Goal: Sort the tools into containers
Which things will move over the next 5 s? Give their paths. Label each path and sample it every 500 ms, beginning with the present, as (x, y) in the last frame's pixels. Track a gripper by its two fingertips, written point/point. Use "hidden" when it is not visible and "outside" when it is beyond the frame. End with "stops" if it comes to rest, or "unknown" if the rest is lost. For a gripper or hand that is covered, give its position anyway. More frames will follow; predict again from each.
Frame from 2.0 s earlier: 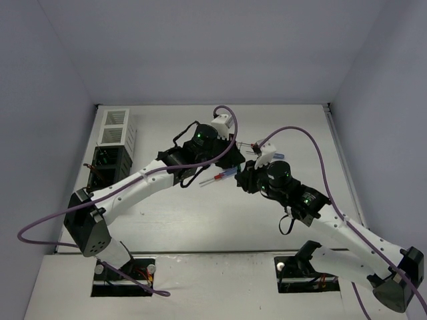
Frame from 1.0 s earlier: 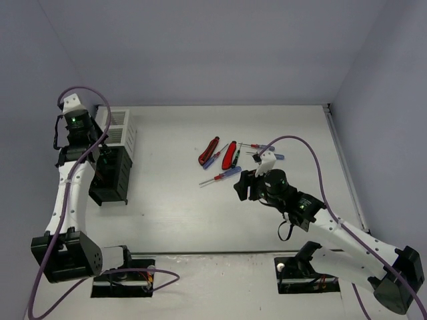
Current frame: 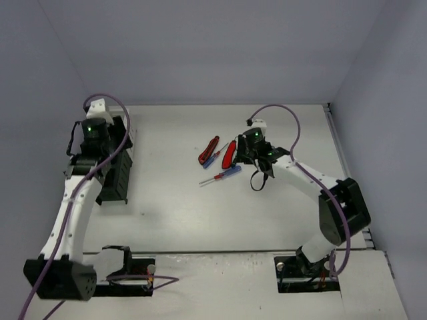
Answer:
small green-black screwdriver: (236, 156) hidden hidden hidden (242, 155) (238, 161) (232, 160) (156, 140) (104, 152) (106, 155) hidden
robot's left gripper: (113, 140)/(128, 136) (135, 153)/(149, 153) (137, 153)/(152, 153) (168, 154)/(181, 155) (207, 154)/(219, 154) (232, 152)/(243, 152) (238, 152)/(241, 152) (138, 119)/(141, 118) (91, 137)/(94, 135) (91, 141)/(103, 136) (144, 137)/(160, 137)
robot's right gripper: (240, 155)/(250, 156) (235, 159)/(243, 160) (238, 159)/(241, 159) (244, 165)/(248, 165) (239, 167)/(243, 166) (237, 166)/(241, 164) (235, 166)/(239, 164) (230, 167)/(246, 161) (231, 177)/(247, 171) (233, 178)/(249, 173) (220, 160)/(238, 160)

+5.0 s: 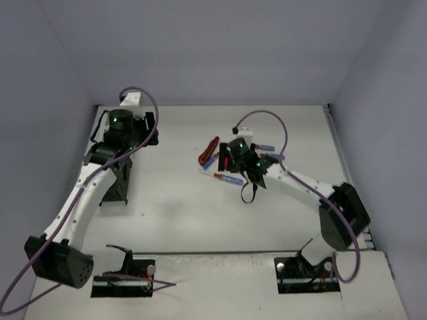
red utility knife: (228, 155) (228, 156) (228, 158) (226, 154) (224, 149) (222, 145) (211, 141) (124, 127) (109, 133) stops
robot's left gripper: (139, 132)/(155, 132) (152, 147)/(167, 148) (158, 149)/(173, 150) (178, 143)/(192, 142) (203, 133)/(214, 131) (215, 137)/(225, 135) (215, 132)/(218, 132) (112, 110)/(116, 108) (93, 116)/(97, 114) (91, 117)/(104, 110) (159, 101)/(174, 102)
robot's right gripper: (222, 161)/(240, 162) (222, 157)/(237, 159) (227, 159)/(235, 160) (228, 152)/(237, 150) (226, 154)/(235, 149) (221, 156)/(229, 151) (217, 158)/(232, 149) (222, 166)/(240, 156) (222, 173)/(240, 165) (220, 177)/(237, 169) (229, 182)/(246, 177)

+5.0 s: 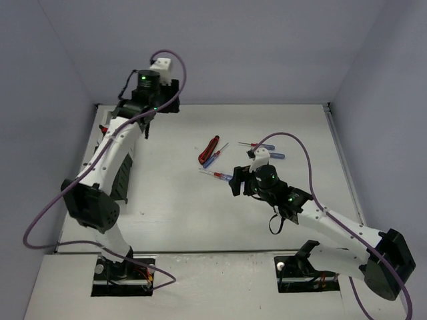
red and black utility knife: (209, 151) (209, 151) (209, 151) (209, 151) (207, 151) (159, 115) (124, 115) (113, 117) (115, 123) (113, 123) (111, 126)
robot's left gripper: (166, 103)/(180, 104) (204, 133)/(216, 138) (209, 139)/(220, 143) (211, 143)/(220, 146) (209, 143)/(216, 145) (143, 86)/(151, 85) (114, 98)/(122, 96) (103, 101)/(111, 99) (111, 112)/(118, 111) (107, 113)/(114, 112) (107, 119)/(114, 118)
robot's right gripper: (230, 182)/(247, 177) (235, 188)/(252, 184) (234, 193)/(250, 189) (233, 193)/(250, 190) (234, 194)/(250, 190) (234, 195)/(251, 191) (234, 196)/(250, 191) (235, 198)/(251, 192) stops

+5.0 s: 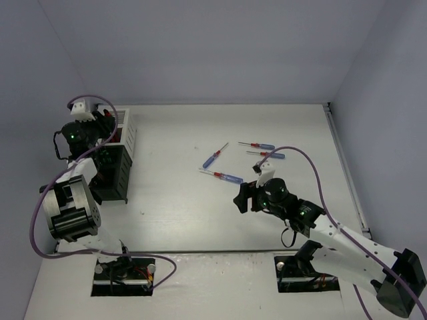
red and black utility knife: (111, 125) (111, 128) (111, 130) (111, 130) (112, 131) (113, 131) (114, 131) (117, 132) (116, 134) stops
robot's left gripper: (107, 119)/(114, 118) (105, 127)/(114, 125) (93, 128)/(111, 121) (84, 113)/(104, 103) (97, 133)/(117, 124) (102, 129)/(119, 122) (110, 127)/(117, 124) (114, 118)/(121, 118) (116, 125)/(121, 125) (86, 109)/(107, 108) (120, 114)/(143, 112)
robot's right gripper: (234, 200)/(250, 194) (235, 201)/(251, 195) (234, 202)/(250, 196) (233, 201)/(250, 194) (233, 200)/(249, 194) (234, 199)/(250, 193) (234, 199)/(251, 193) (234, 199)/(251, 193) (234, 200)/(251, 193) (234, 200)/(251, 194) (226, 191)/(242, 184)

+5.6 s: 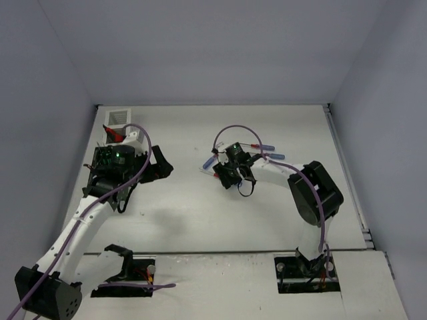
large blue-handled screwdriver: (222, 177) (216, 175) (209, 174) (204, 173) (205, 172) (168, 133) (124, 111) (116, 110) (114, 110) (113, 117) (113, 116)
blue-handled screwdriver: (215, 156) (218, 153) (222, 149) (225, 147) (225, 147) (225, 147) (225, 147) (225, 147) (225, 147) (225, 147) hidden
robot's left gripper: (151, 171)/(172, 166) (161, 175)/(180, 167) (180, 168)/(195, 160) (194, 157)/(203, 153) (202, 155)/(204, 154) (160, 112)/(162, 111) (107, 92)/(109, 91) (104, 87)/(106, 86) (108, 94)/(112, 93) (99, 96)/(120, 90) (116, 129)/(140, 123)
robot's right gripper: (224, 183)/(233, 177) (218, 191)/(222, 188) (207, 178)/(211, 175) (205, 180)/(209, 177) (205, 179)/(209, 175) (207, 180)/(222, 169) (215, 195)/(230, 185) (216, 200)/(230, 190) (215, 203)/(230, 193) (214, 181)/(232, 177) (211, 143)/(228, 147)

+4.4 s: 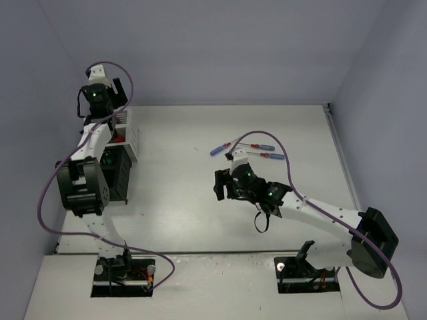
blue-handled screwdriver: (225, 147) hidden hidden hidden hidden (204, 195) (198, 194) (195, 189) (192, 185) (177, 155) (130, 111)
robot's left gripper: (101, 98)/(121, 93) (106, 118)/(130, 110) (141, 167)/(164, 165) (143, 167)/(166, 166) (149, 166)/(170, 164) (157, 168)/(176, 164) (165, 169)/(182, 161) (174, 171)/(188, 163) (186, 167)/(188, 165) (184, 155)/(185, 155) (116, 90)/(118, 89)
robot's right gripper: (215, 187)/(232, 182) (211, 145)/(229, 149) (219, 147)/(233, 152) (225, 150)/(230, 152) (217, 171)/(221, 171) (204, 194)/(207, 192) (194, 190)/(198, 187) (190, 188)/(194, 186) (190, 187)/(193, 184) (187, 188)/(203, 178) (206, 185)/(225, 176)

